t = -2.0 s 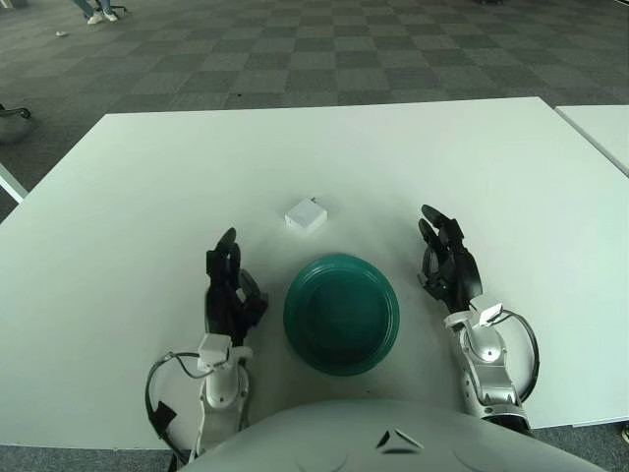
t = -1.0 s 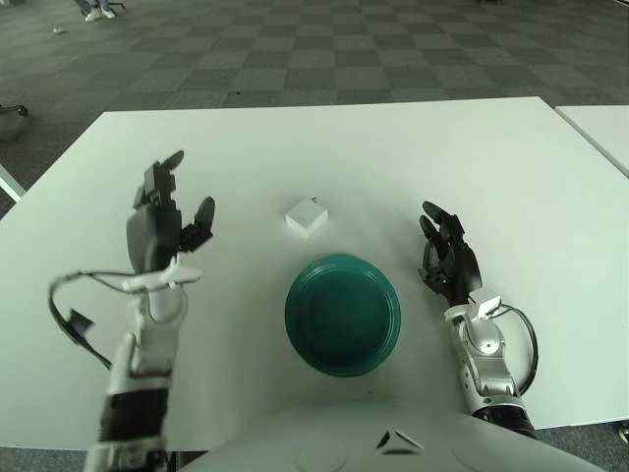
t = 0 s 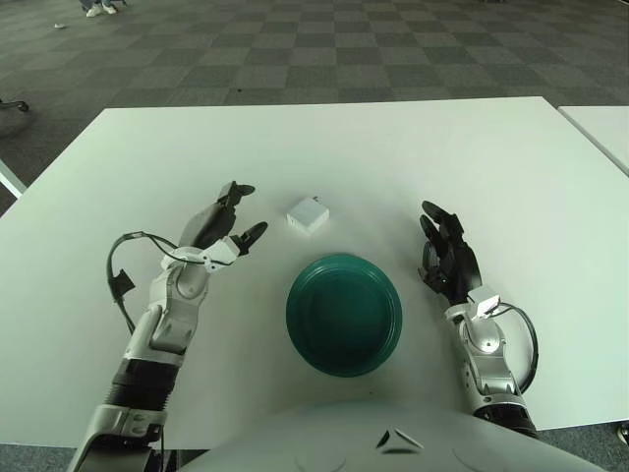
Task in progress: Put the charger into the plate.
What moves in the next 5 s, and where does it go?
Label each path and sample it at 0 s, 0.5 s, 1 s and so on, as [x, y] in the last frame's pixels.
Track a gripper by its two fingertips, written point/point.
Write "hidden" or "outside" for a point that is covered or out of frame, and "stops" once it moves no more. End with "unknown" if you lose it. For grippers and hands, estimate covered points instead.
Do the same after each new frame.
left gripper: [266, 224]/[255, 189] [288, 223]/[273, 190] [295, 217]/[282, 187] [299, 210]/[286, 183] [303, 201]/[290, 180] [307, 196]/[293, 179] [310, 202]/[294, 186] [314, 209]/[294, 193] [316, 213]/[295, 198] stops

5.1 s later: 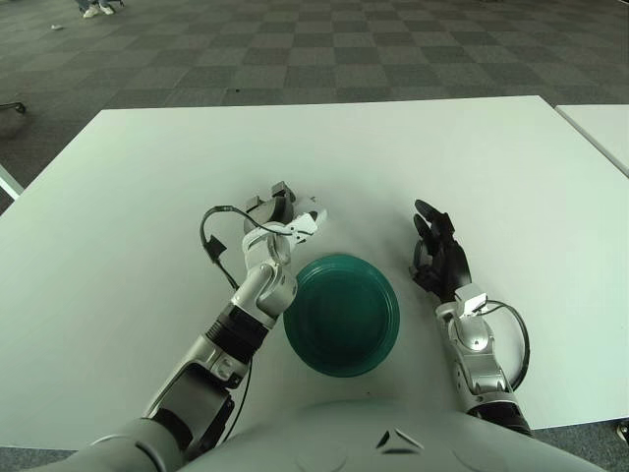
left gripper: [316, 213]/[295, 198] [316, 215]/[295, 199] [317, 217]/[296, 201] [317, 220]/[298, 203] [316, 224]/[299, 204] [314, 225]/[300, 204] [311, 224]/[300, 202] [309, 220]/[299, 196] [306, 218]/[298, 191] [302, 231]/[302, 197] [304, 242]/[314, 200]
right gripper: [420, 241]/[416, 201] [418, 240]/[415, 201] [417, 240]/[412, 201] [414, 241]/[408, 202] [411, 244]/[405, 203] [408, 247]/[401, 206] [406, 251]/[399, 210] stops

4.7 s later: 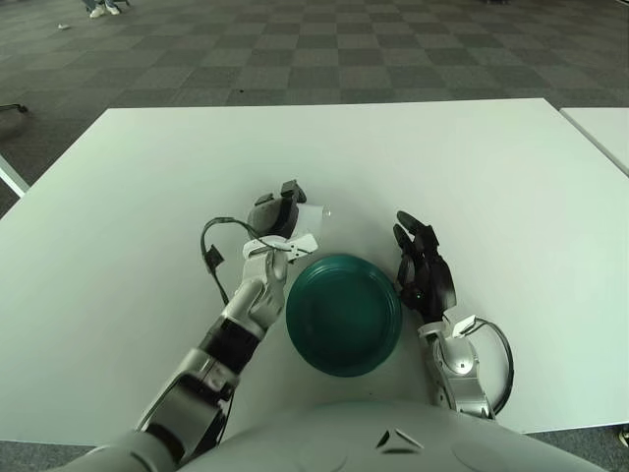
white charger: [307, 221] [316, 226] [325, 234] [331, 256] [335, 277] [338, 289] [339, 290] [340, 291] [347, 281] [360, 289] [378, 308]
left gripper: [301, 239]/[305, 201] [306, 244]/[320, 200] [311, 254]/[335, 204] [311, 278]/[346, 227] [314, 297]/[353, 249] [317, 309]/[358, 263] [319, 310]/[360, 265] [320, 311]/[362, 266] [339, 307]/[365, 247] [348, 306]/[368, 235] [350, 309]/[371, 228]
right gripper: [406, 256]/[398, 212] [408, 255]/[400, 211] [409, 254]/[401, 210] [409, 253]/[402, 210] [412, 252]/[403, 209] [414, 251]/[405, 208] [416, 251]/[406, 208] [418, 250]/[408, 207] [413, 250]/[408, 207] stops

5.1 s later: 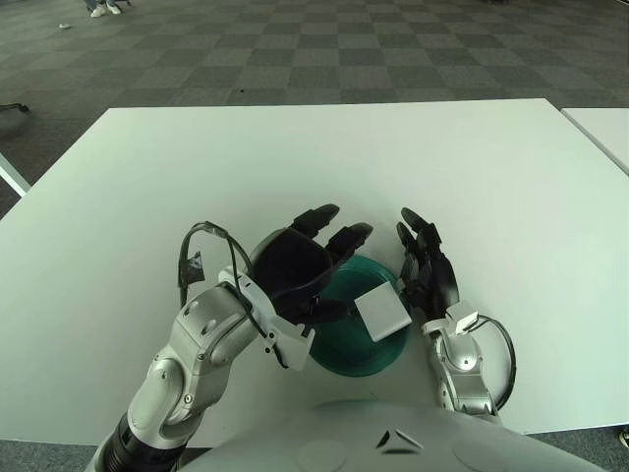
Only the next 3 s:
white charger: [381, 312] [381, 312] [379, 311] [374, 309] [368, 307] stops
left gripper: [350, 310]/[371, 227] [347, 307]/[371, 223] [313, 240]/[317, 180] [283, 253]/[290, 202] [252, 267]/[262, 223] [243, 270]/[254, 229] [247, 266]/[258, 225]
right gripper: [410, 254]/[402, 208] [410, 255]/[402, 209] [413, 255]/[403, 209] [418, 255]/[407, 211] [424, 256]/[411, 213] stops

